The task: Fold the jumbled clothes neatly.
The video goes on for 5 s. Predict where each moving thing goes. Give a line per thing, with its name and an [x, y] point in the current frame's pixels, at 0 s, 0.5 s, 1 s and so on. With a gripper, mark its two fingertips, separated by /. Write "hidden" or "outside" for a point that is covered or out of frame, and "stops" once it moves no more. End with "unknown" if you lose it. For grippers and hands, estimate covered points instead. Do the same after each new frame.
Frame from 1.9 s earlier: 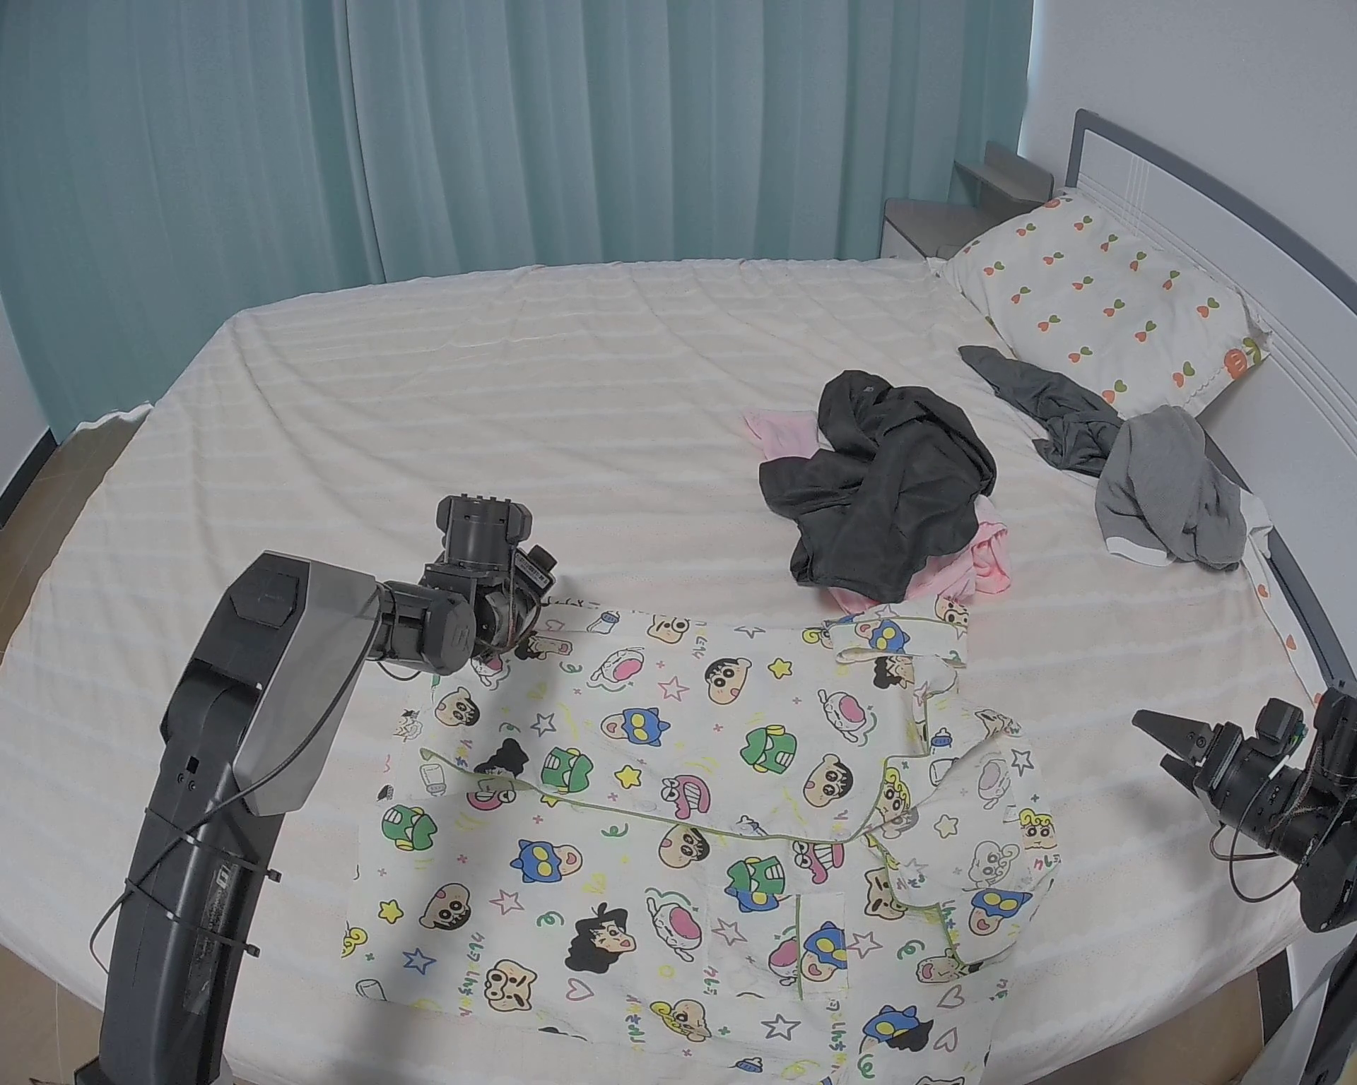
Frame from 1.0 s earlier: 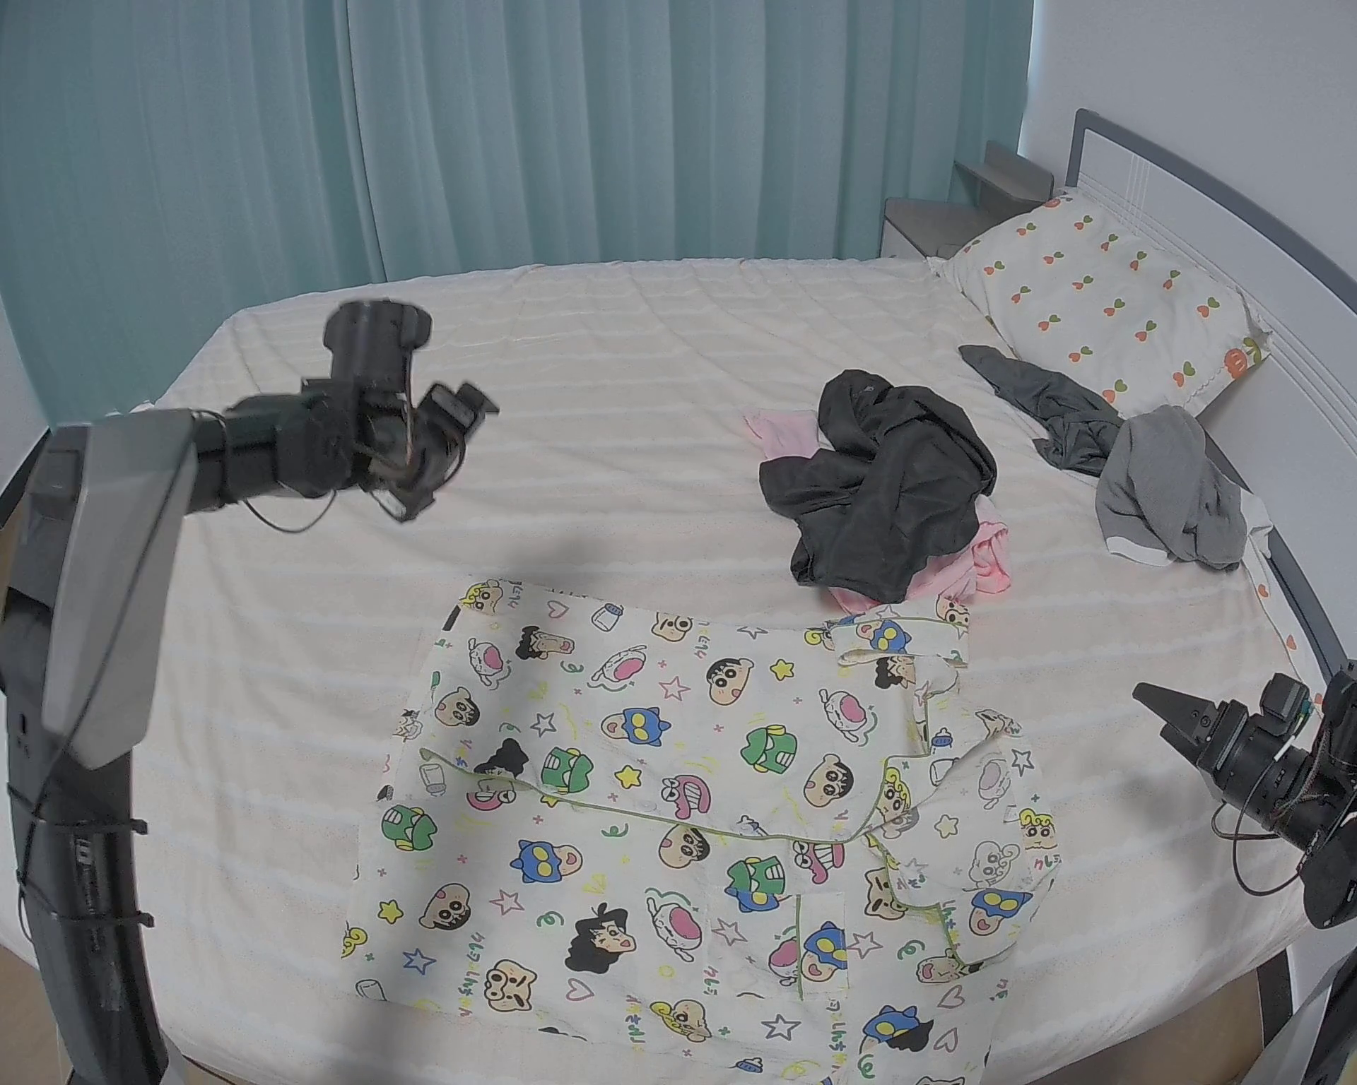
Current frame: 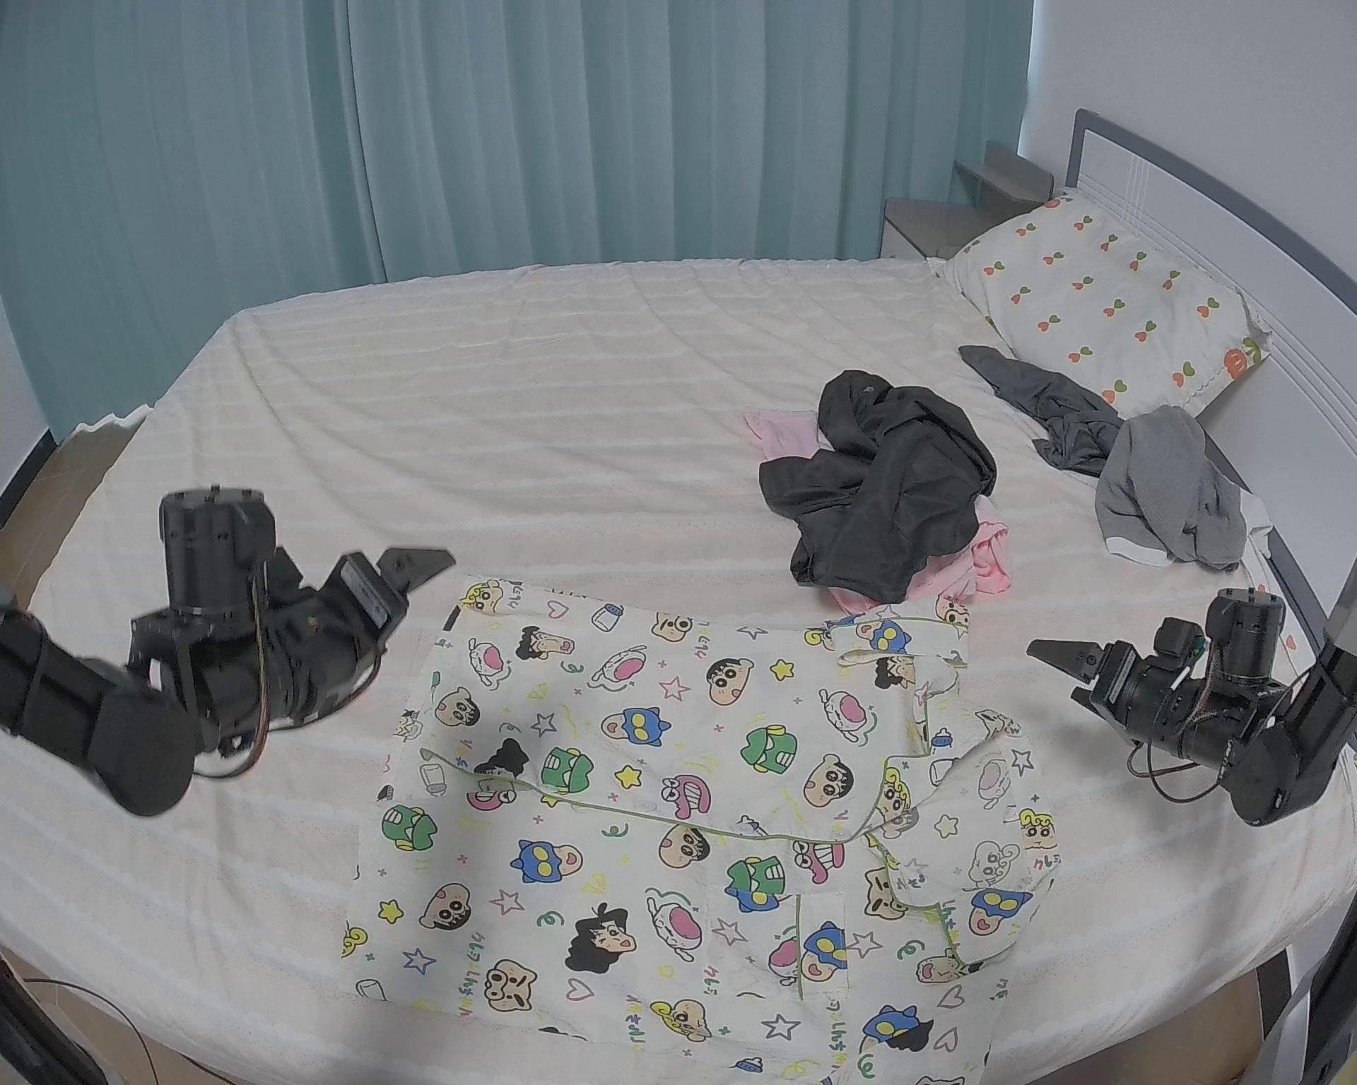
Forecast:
white cartoon-print pajama shirt: [708, 835] [708, 835] [708, 835] [708, 835] [708, 834] [709, 830] [710, 829] [710, 829] [710, 829] [711, 822] [716, 787]
robot's left gripper: [382, 648]/[447, 566] [380, 856]/[447, 797] [381, 863]/[447, 805] [382, 863]/[448, 806] [384, 865]/[451, 808] [385, 866]/[452, 809] [385, 867]/[453, 811] [387, 869]/[454, 813] [389, 870]/[457, 815] [396, 874]/[463, 817] [399, 882]/[463, 817]
robot's right gripper: [1033, 648]/[1075, 693] [894, 586]/[947, 641] [835, 605]/[894, 661] [841, 622]/[903, 675] [835, 564]/[893, 621] [846, 482]/[899, 541] [845, 478]/[904, 532] [858, 485]/[916, 540] [878, 532]/[937, 589] [983, 652]/[1037, 700] [1035, 770]/[1089, 797]

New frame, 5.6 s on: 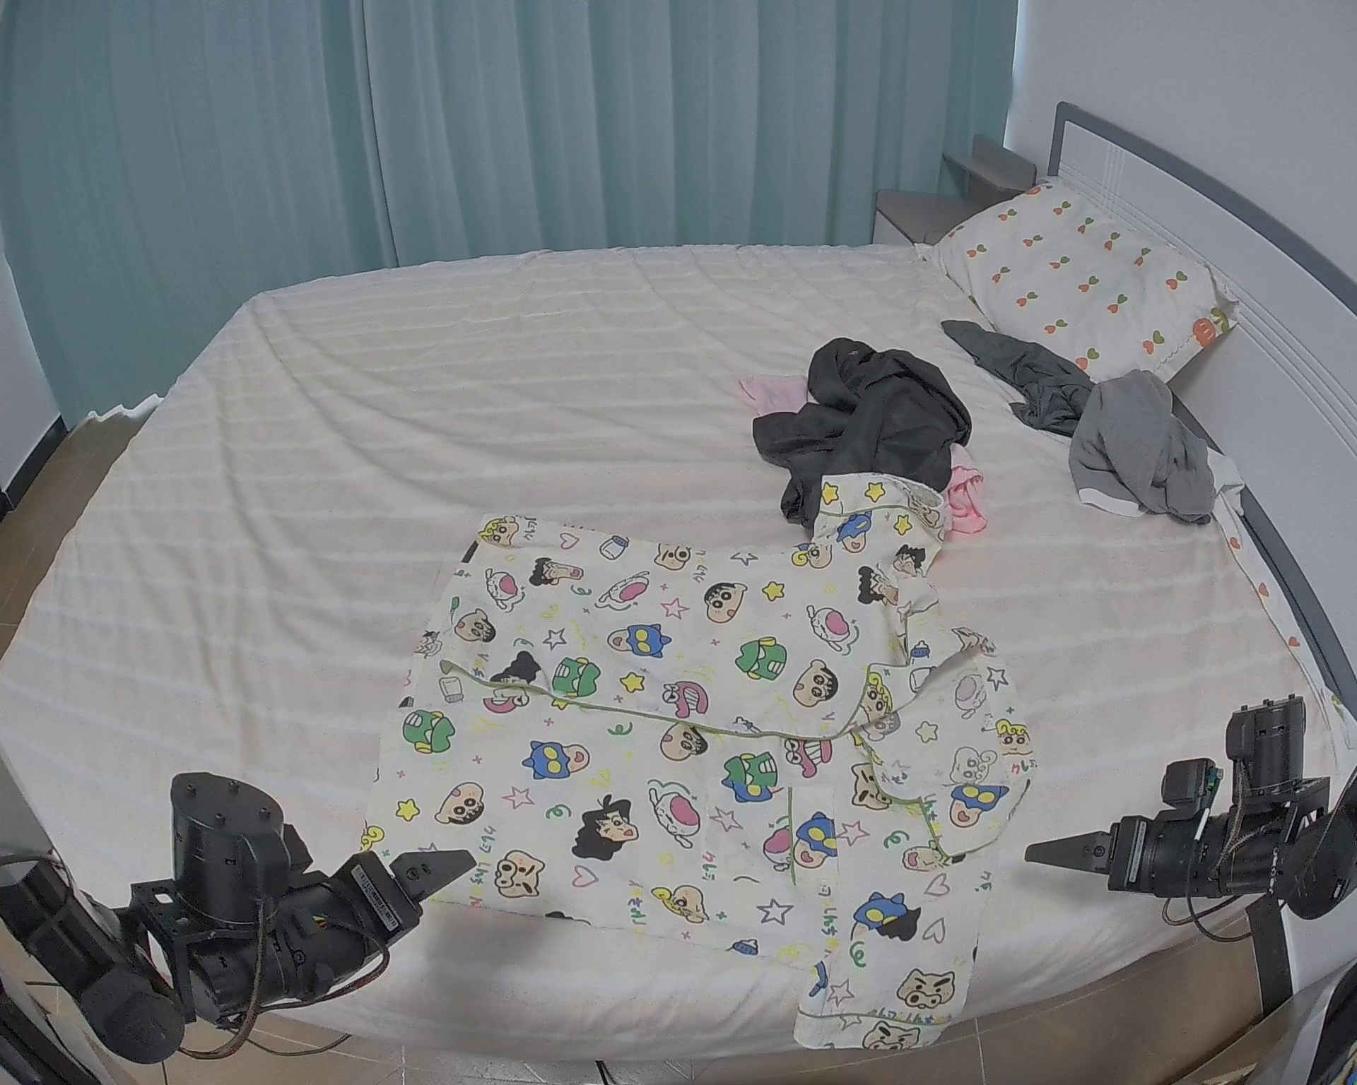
white cartoon-print pajama shirt: [721, 746] [719, 716] stops
robot's left gripper: [396, 921]/[467, 862] [389, 906]/[442, 826] [402, 887]/[450, 805] [407, 850]/[451, 769] [426, 864]/[429, 861] [404, 873]/[407, 870] [396, 874]/[399, 871] [396, 877]/[399, 873] [395, 890]/[398, 887] [344, 888]/[404, 833] [342, 821]/[420, 794]
robot's right gripper: [1028, 852]/[1086, 864] [1002, 883]/[1062, 885] [995, 888]/[1055, 886] [999, 887]/[1058, 887] [995, 894]/[1055, 893] [977, 903]/[1038, 895] [925, 935]/[988, 919] [875, 947]/[942, 926] [917, 934]/[920, 934] [923, 935]/[927, 934] [921, 945]/[924, 943]

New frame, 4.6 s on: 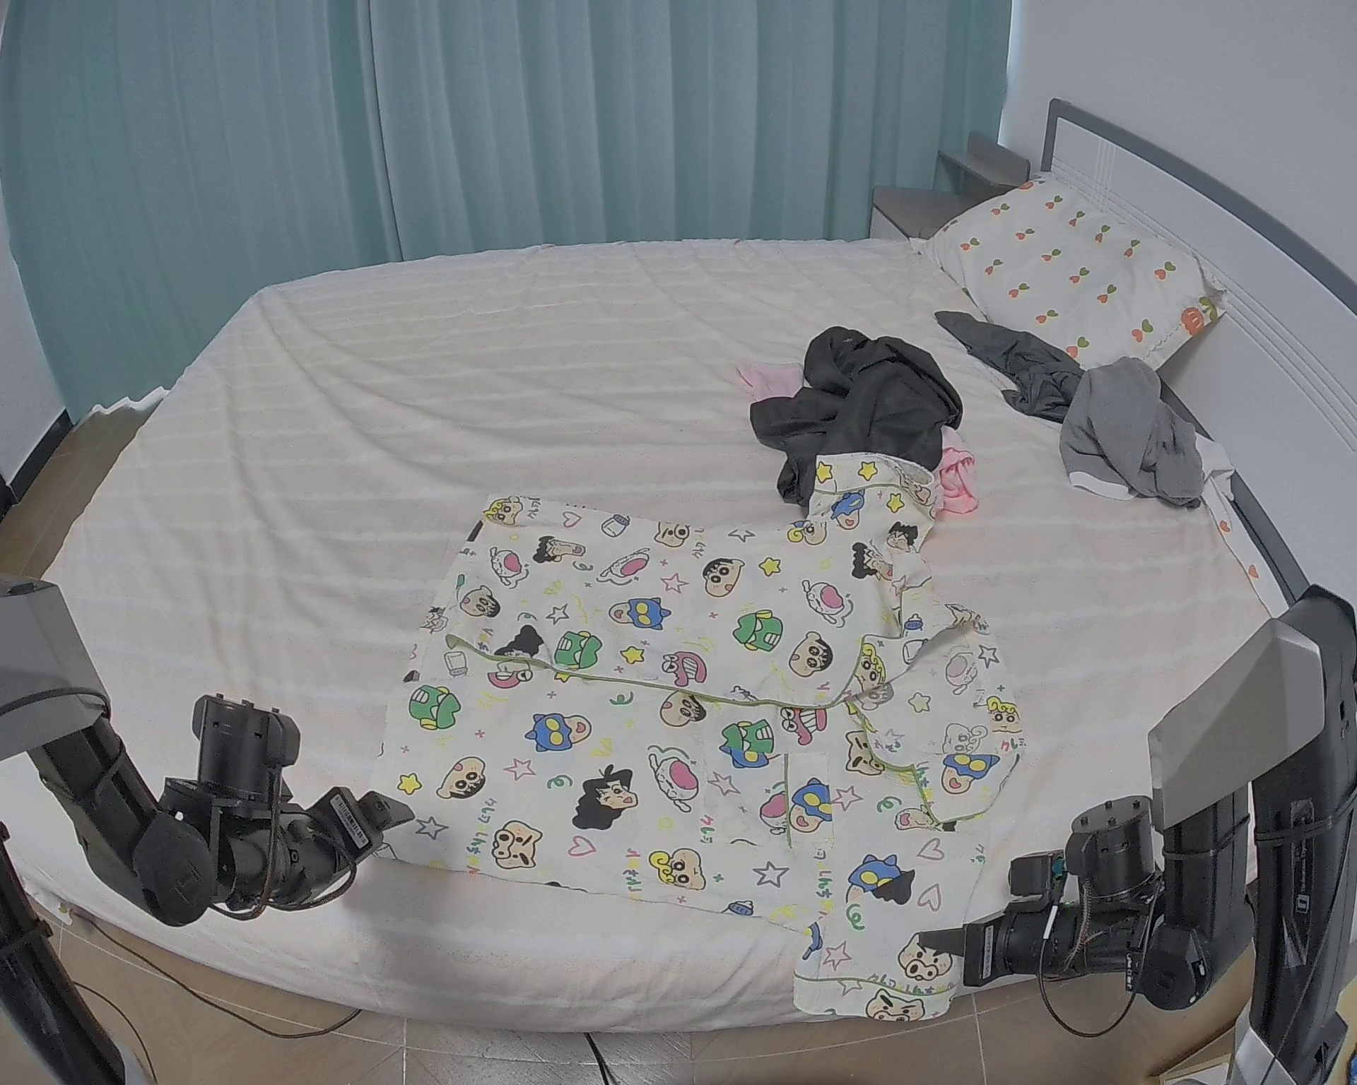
white cartoon-print pajama shirt: [717, 718] [717, 718] [717, 718] [717, 718] [712, 725] [706, 733] [704, 738] [702, 744] stops
robot's left gripper: [336, 874]/[406, 817] [346, 816]/[425, 795] [369, 819]/[449, 803] [406, 838]/[448, 831] [408, 874]/[412, 874] [392, 891]/[396, 891] [393, 904]/[397, 903] [388, 922]/[393, 922] [391, 917]/[395, 917] [398, 920]/[402, 920] [390, 932]/[395, 931]
robot's right gripper: [924, 939]/[927, 938] [921, 946]/[924, 945] [921, 947]/[925, 946] [919, 948]/[923, 947] [935, 960]/[939, 959] [929, 965]/[933, 963] [929, 966]/[932, 965] [935, 971]/[938, 970] [908, 969]/[970, 951] [844, 963]/[910, 945] [877, 947]/[880, 946]

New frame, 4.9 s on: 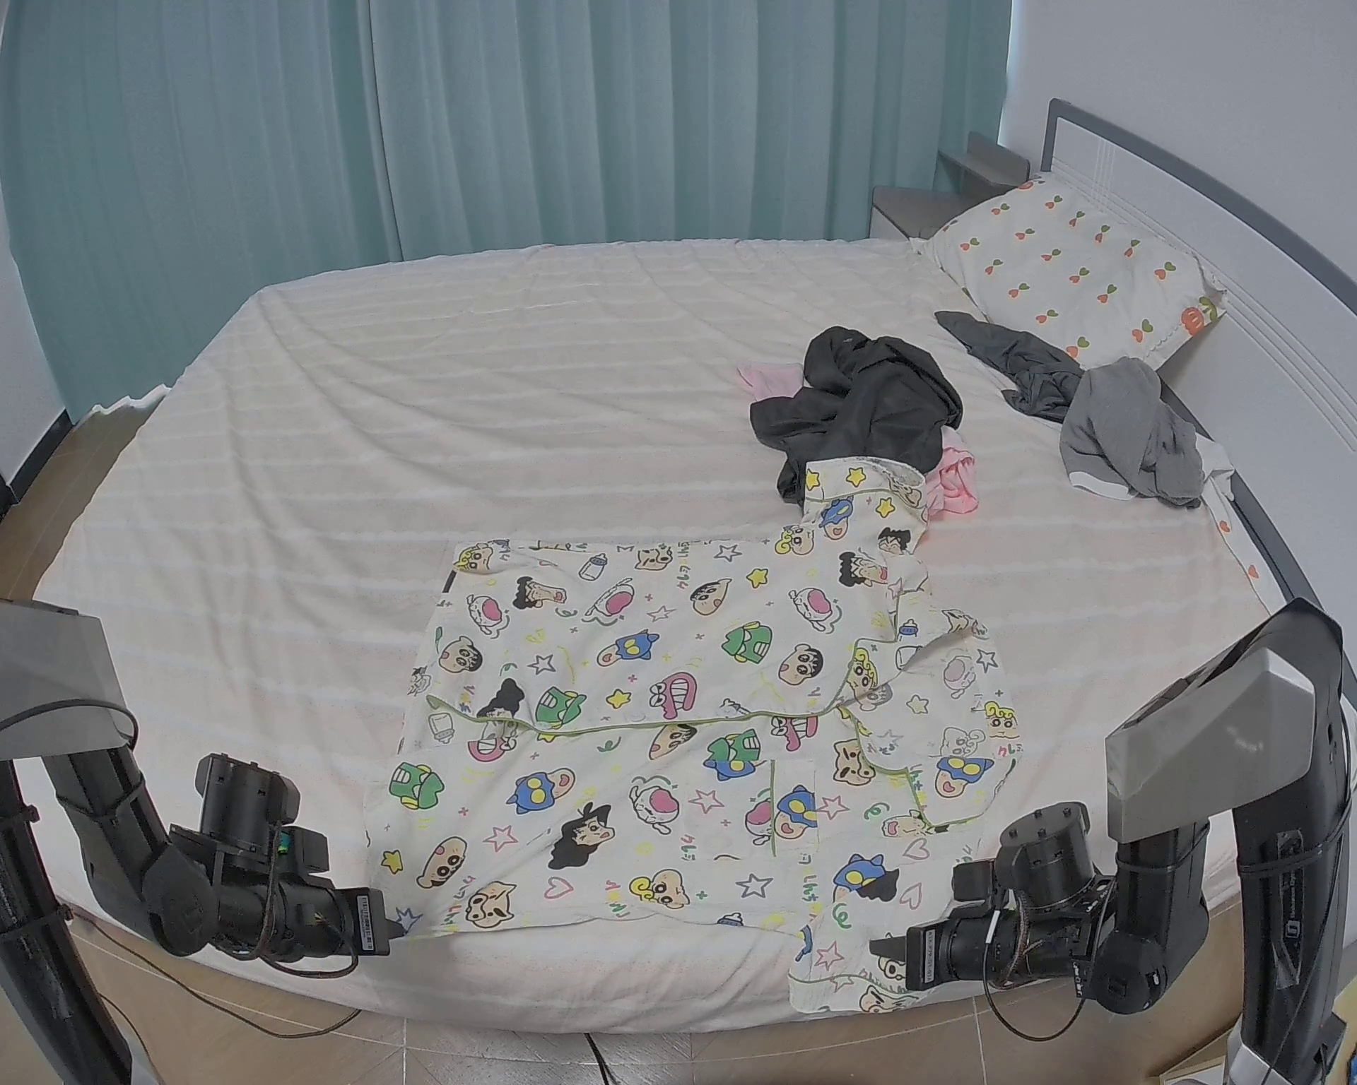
white cartoon-print pajama shirt: [700, 746] [695, 757] [692, 761] [701, 732] [714, 694] [719, 685] stops
robot's left gripper: [393, 931]/[398, 931] [382, 939]/[386, 939] [378, 952]/[382, 952] [371, 851]/[375, 850] [373, 753]/[377, 750] [412, 705]/[416, 703] [428, 700]/[438, 693] [360, 691]/[426, 634] [311, 773]/[364, 704] [302, 719]/[366, 670] [360, 701]/[442, 683]
robot's right gripper: [873, 944]/[877, 943] [897, 977]/[901, 976] [898, 988]/[901, 987] [914, 905]/[917, 905] [922, 791]/[924, 791] [915, 744]/[918, 744] [910, 722]/[923, 727] [930, 703]/[976, 729] [996, 681]/[1036, 722] [1046, 690]/[1083, 735] [1111, 688]/[1139, 737]

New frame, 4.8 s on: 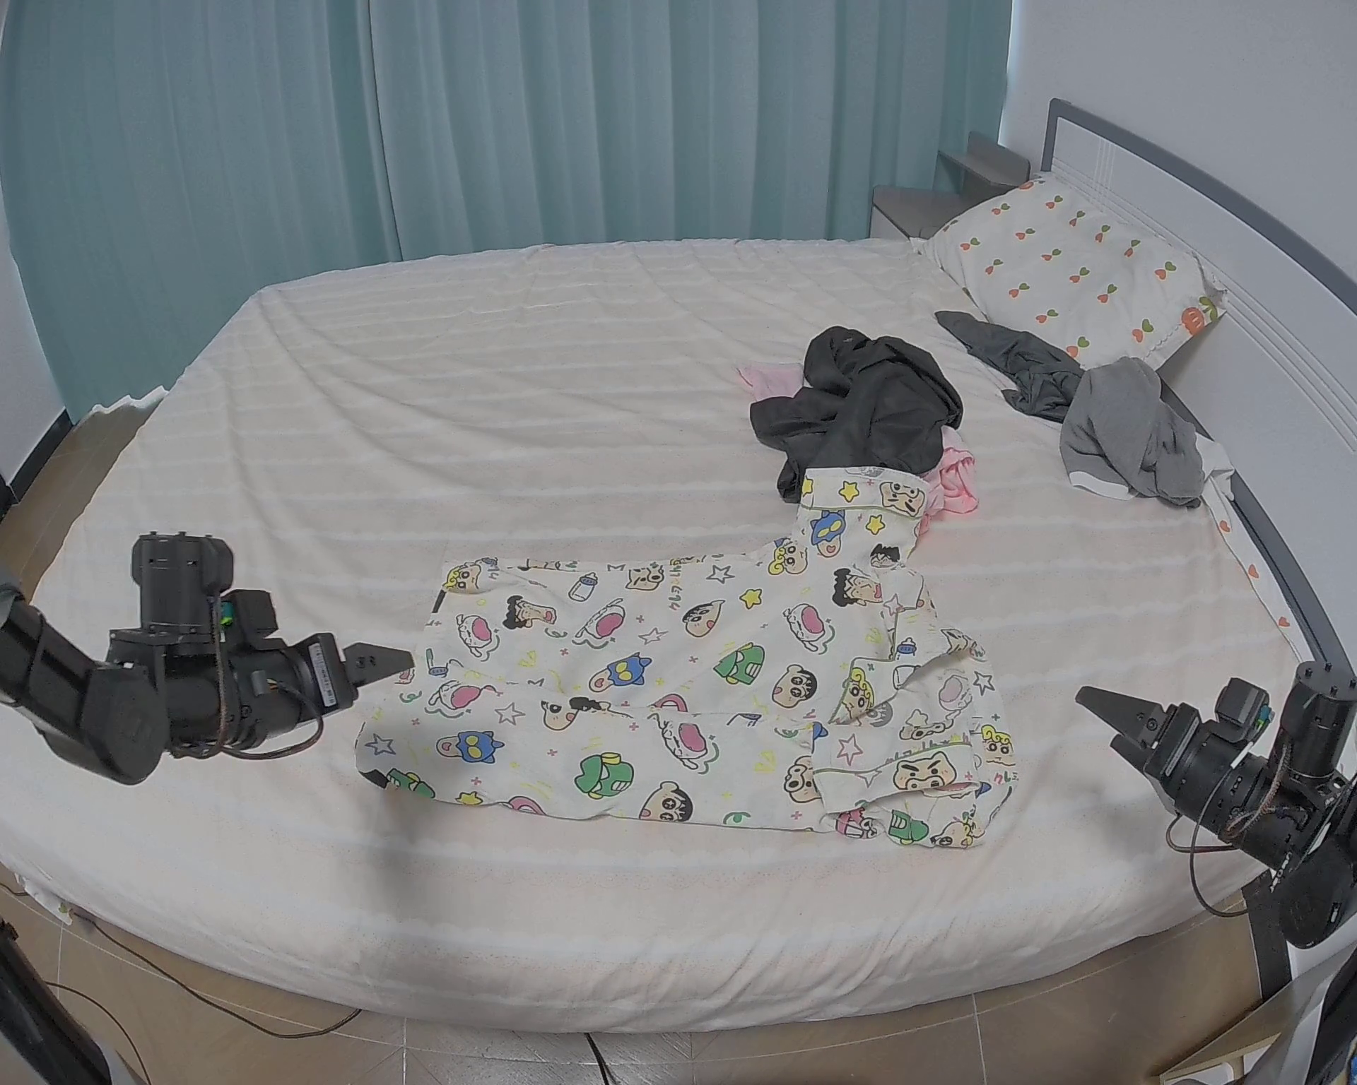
white cartoon-print pajama shirt: [719, 680] [719, 680] [719, 680] [719, 680] [719, 682] [719, 682] [719, 682] [720, 682] [763, 682] [786, 688] [795, 693]
robot's left gripper: [331, 697]/[410, 665] [386, 706]/[466, 690] [389, 687]/[469, 672] [400, 707]/[470, 694] [419, 712]/[422, 712] [404, 723]/[408, 722] [372, 693]/[376, 692] [352, 662]/[355, 659] [335, 661]/[337, 658] [391, 691]/[394, 689] [415, 707]/[418, 704]
robot's right gripper: [1085, 694]/[1117, 742] [1127, 685]/[1149, 735] [1127, 689]/[1150, 738] [1119, 698]/[1143, 747] [1117, 698]/[1140, 746] [1119, 696]/[1142, 744] [1114, 699]/[1138, 746] [1103, 696]/[1137, 739] [1083, 699]/[1117, 737] [1065, 718]/[1100, 753] [1066, 717]/[1101, 751]

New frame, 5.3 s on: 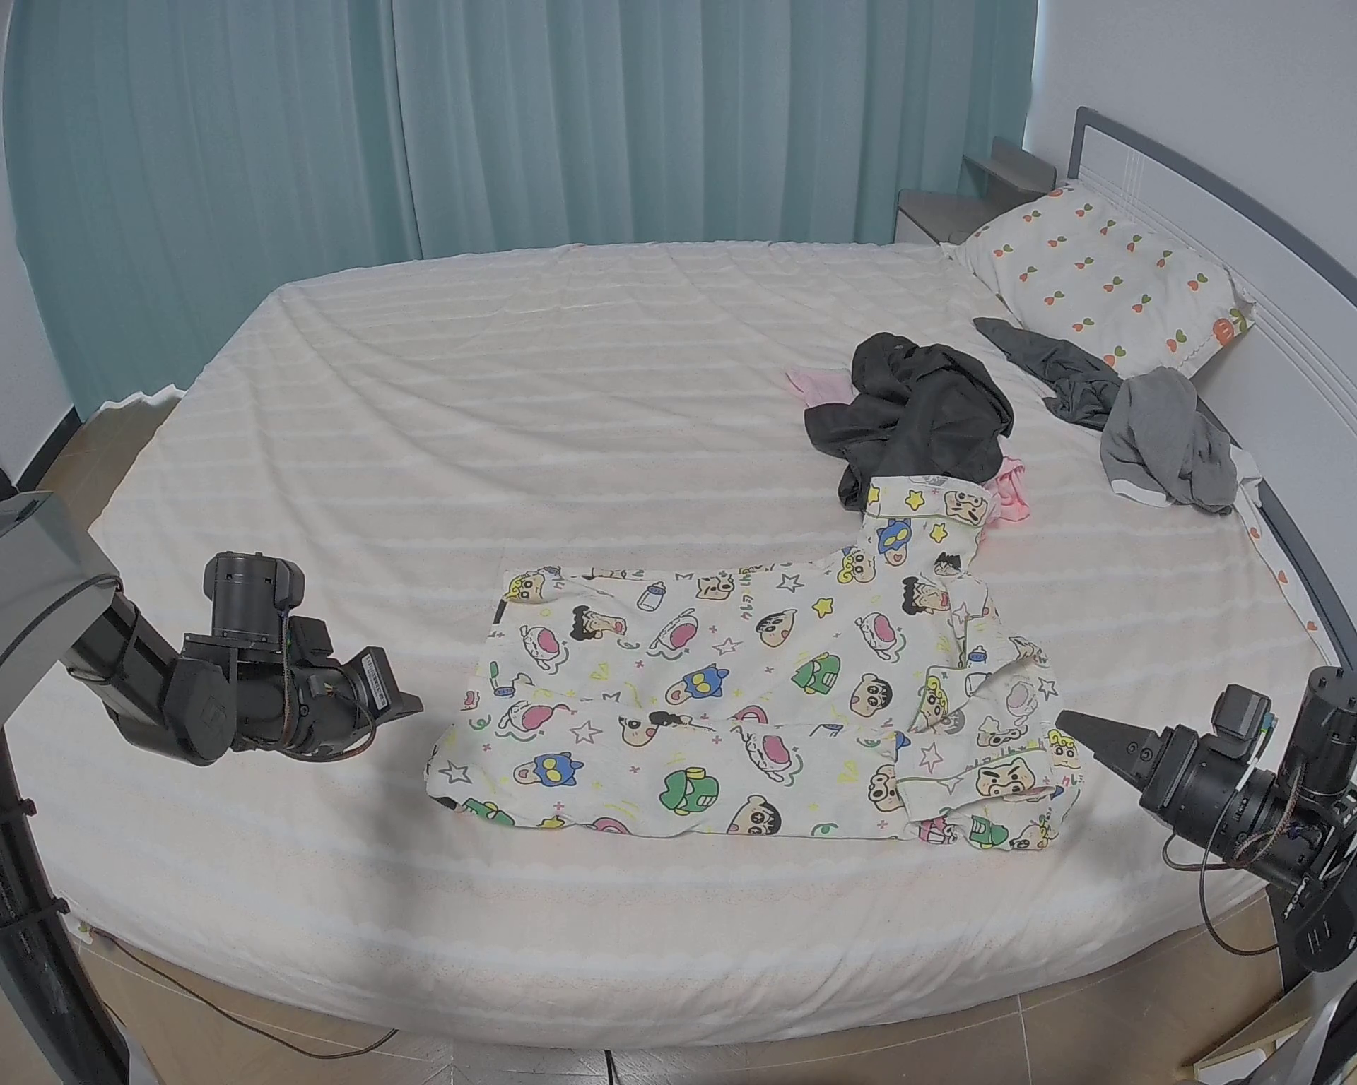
white cartoon-print pajama shirt: [795, 693] [797, 706] [798, 718] [799, 731] stops
robot's left gripper: [417, 709]/[421, 706] [425, 704]/[428, 702] [438, 714]/[441, 712] [428, 748]/[496, 709] [451, 751]/[514, 718] [473, 747]/[475, 746] [449, 782]/[452, 781] [441, 801]/[443, 800] [435, 782]/[442, 780] [397, 767]/[468, 719] [363, 774]/[391, 684]
robot's right gripper: [1063, 719]/[1099, 752] [1057, 723]/[1093, 755] [1055, 725]/[1091, 757] [1054, 726]/[1090, 758] [1050, 733]/[1087, 764] [1048, 734]/[1086, 765] [1048, 734]/[1086, 765] [1047, 735]/[1085, 766] [1045, 739]/[1083, 769] [1016, 779]/[1065, 821] [975, 814]/[1030, 865]

